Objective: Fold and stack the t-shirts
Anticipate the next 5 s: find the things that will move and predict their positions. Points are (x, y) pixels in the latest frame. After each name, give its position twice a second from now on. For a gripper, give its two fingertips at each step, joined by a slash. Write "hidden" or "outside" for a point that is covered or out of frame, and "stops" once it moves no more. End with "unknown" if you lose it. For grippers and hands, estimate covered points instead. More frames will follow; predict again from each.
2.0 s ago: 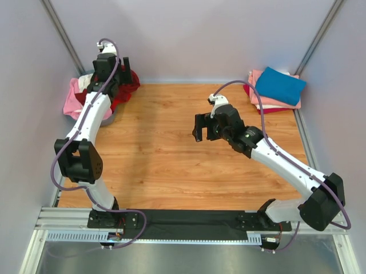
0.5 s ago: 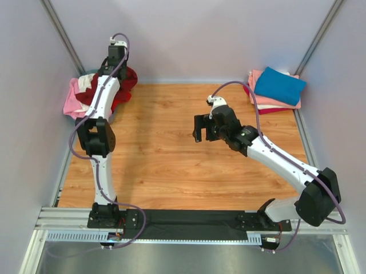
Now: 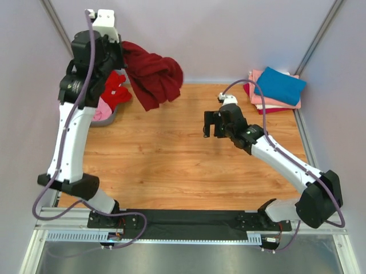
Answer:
dark red t-shirt: (153, 77) (178, 157) (178, 158) (178, 158) (178, 158) (178, 158) (178, 158) (178, 158) (178, 156) (175, 150) (170, 150)
robot's left gripper: (123, 50)/(123, 50) (142, 138)/(159, 139) (143, 149)/(157, 149) (152, 130)/(166, 129) (163, 129)/(163, 129) (155, 118)/(155, 118) (154, 121)/(168, 121) (160, 128)/(170, 128) (164, 129)/(164, 129) (142, 95)/(142, 95) (139, 120)/(139, 120)
robot's right gripper: (205, 129)/(225, 127) (221, 128)/(241, 131) (197, 154)/(216, 153) (202, 156)/(220, 155) (203, 159)/(222, 157) (217, 164)/(237, 167) (218, 170)/(237, 175) (217, 171)/(237, 175) (217, 171)/(236, 175) (208, 174)/(226, 176) (203, 160)/(220, 162)

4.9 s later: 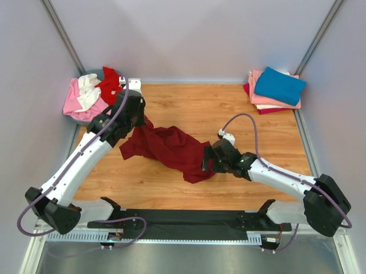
dark red t-shirt: (170, 150) (174, 151) (174, 152) (174, 152) (175, 151) (177, 145) (180, 131) (187, 154) (199, 154) (189, 153) (177, 147)
robot's left gripper: (141, 115)/(141, 115) (138, 139)/(138, 139) (139, 138)/(139, 138) (139, 138)/(139, 138) (139, 138)/(139, 138) (130, 122)/(130, 122) (112, 99)/(112, 99) (73, 110)/(73, 110) (115, 52)/(115, 52) (153, 96)/(166, 106) (137, 98)/(156, 104)
robot's right gripper: (202, 166)/(220, 167) (200, 141)/(211, 142) (206, 148)/(213, 149) (209, 146)/(212, 147) (213, 146)/(213, 146) (223, 127)/(223, 127) (262, 109)/(263, 109) (297, 128)/(298, 128) (311, 78)/(311, 78) (245, 106)/(263, 110) (229, 103)/(248, 108)

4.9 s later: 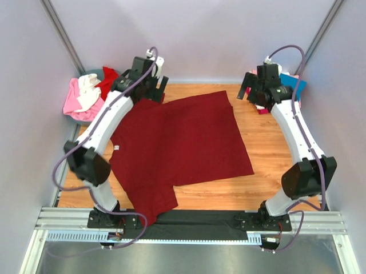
dark red t-shirt: (177, 147) (177, 147) (180, 147) (184, 148) (190, 150) (190, 150) (190, 150) (190, 150) (192, 148) (193, 145) (195, 143)
robot's left gripper: (140, 89)/(158, 96) (139, 134)/(156, 137) (145, 134)/(161, 136) (156, 123)/(172, 126) (149, 134)/(166, 138) (137, 192)/(152, 194) (142, 219)/(153, 221) (144, 222)/(148, 222) (155, 197)/(155, 197) (160, 174)/(160, 174) (159, 158)/(159, 158)
robot's right gripper: (241, 97)/(262, 103) (204, 117)/(220, 121) (221, 126)/(235, 134) (227, 126)/(239, 136) (236, 132)/(251, 143) (230, 118)/(247, 126) (231, 118)/(249, 126) (232, 122)/(250, 129) (251, 143)/(268, 155) (256, 168)/(266, 184) (254, 182)/(263, 195)

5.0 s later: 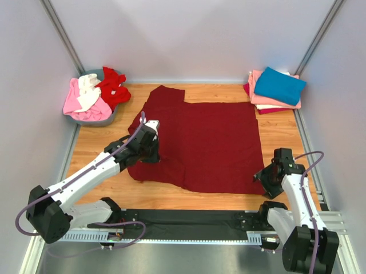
dark red t-shirt: (195, 143) (195, 143) (195, 143) (194, 140) (193, 135) (192, 131) stops
robot's left gripper: (159, 158)/(159, 158) (160, 156)/(160, 156) (158, 156)/(158, 156) (156, 154)/(156, 154) (158, 137)/(158, 137) (156, 123)/(156, 123) (157, 115)/(157, 115) (154, 116)/(154, 116) (155, 114)/(155, 114) (151, 115)/(151, 115) (143, 117)/(149, 118)
robot's right gripper: (255, 183)/(263, 194) (260, 186)/(265, 196) (261, 188)/(262, 190) (259, 180)/(259, 180) (259, 153)/(259, 153) (256, 145)/(256, 146) (255, 144)/(256, 144) (250, 134)/(260, 147) (246, 124)/(258, 134) (236, 151)/(237, 151) (235, 149)/(236, 150)

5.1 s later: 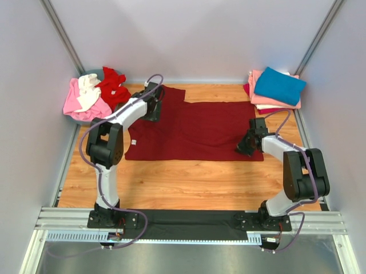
dark red t-shirt: (192, 128) (192, 128) (192, 128) (192, 129) (192, 129) (193, 133) (193, 142) (194, 147) stops
robot's left gripper: (139, 119)/(153, 120) (133, 144)/(148, 143) (134, 156)/(149, 153) (133, 156)/(149, 152) (133, 158)/(146, 154) (139, 155)/(139, 155) (137, 165)/(137, 165) (129, 157)/(149, 153) (140, 97)/(155, 95) (150, 104)/(162, 105) (157, 106)/(157, 106)
robot's right gripper: (236, 150)/(237, 150) (232, 136)/(234, 138) (231, 148)/(245, 155) (246, 147)/(261, 159) (251, 153)/(261, 164) (253, 157)/(254, 157) (261, 164)/(261, 164) (257, 157)/(269, 173) (251, 143)/(264, 157) (247, 142)/(262, 155) (242, 134)/(257, 146)

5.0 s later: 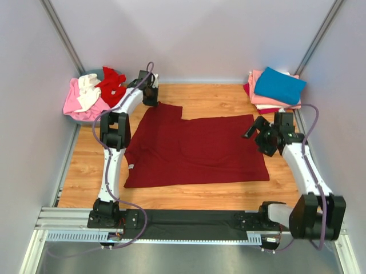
dark red t-shirt: (194, 149) (194, 149) (194, 149) (194, 149) (194, 149) (194, 152) (195, 159) stops
robot's left gripper: (157, 106)/(157, 106) (157, 107)/(157, 107) (157, 107)/(157, 107) (157, 107)/(157, 107) (153, 110)/(153, 110) (152, 111)/(152, 111) (145, 130)/(145, 130) (137, 139)/(137, 139) (127, 165)/(147, 165) (135, 164)/(152, 163) (143, 158)/(158, 157)
robot's right gripper: (242, 137)/(258, 149) (246, 107)/(255, 114) (247, 113)/(254, 117) (252, 116)/(252, 116) (250, 115)/(250, 115) (252, 125)/(252, 125) (260, 134)/(260, 134) (262, 139)/(263, 139) (257, 145)/(272, 156) (232, 134)/(243, 138) (226, 149)/(237, 153)

